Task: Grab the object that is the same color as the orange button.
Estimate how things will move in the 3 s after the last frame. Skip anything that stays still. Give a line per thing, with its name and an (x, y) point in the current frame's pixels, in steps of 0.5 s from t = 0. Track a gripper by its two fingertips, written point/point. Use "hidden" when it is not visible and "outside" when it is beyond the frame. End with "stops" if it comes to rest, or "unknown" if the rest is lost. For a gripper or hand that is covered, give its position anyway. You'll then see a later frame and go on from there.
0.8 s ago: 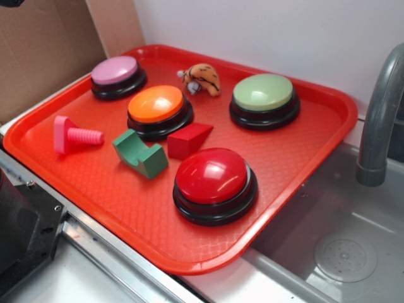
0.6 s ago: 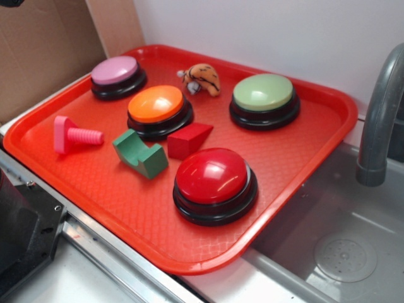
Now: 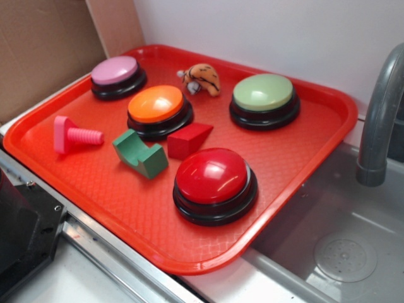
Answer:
orange plush tiger: (201, 79) (201, 79) (201, 79) (200, 79) (198, 80) (177, 72) (165, 67)
orange button: (160, 114) (160, 114) (160, 114) (160, 114) (160, 114) (136, 131) (122, 141)
green arch block: (140, 155) (140, 155) (140, 155) (140, 155) (140, 155) (134, 166) (130, 173)
pink toy bolt: (74, 135) (74, 135) (74, 135) (74, 135) (74, 135) (57, 138) (47, 140)
black robot gripper: outside outside (162, 30)/(200, 45) (165, 61)/(198, 78) (172, 88)/(199, 107) (155, 86)/(177, 97) (144, 85)/(164, 92)

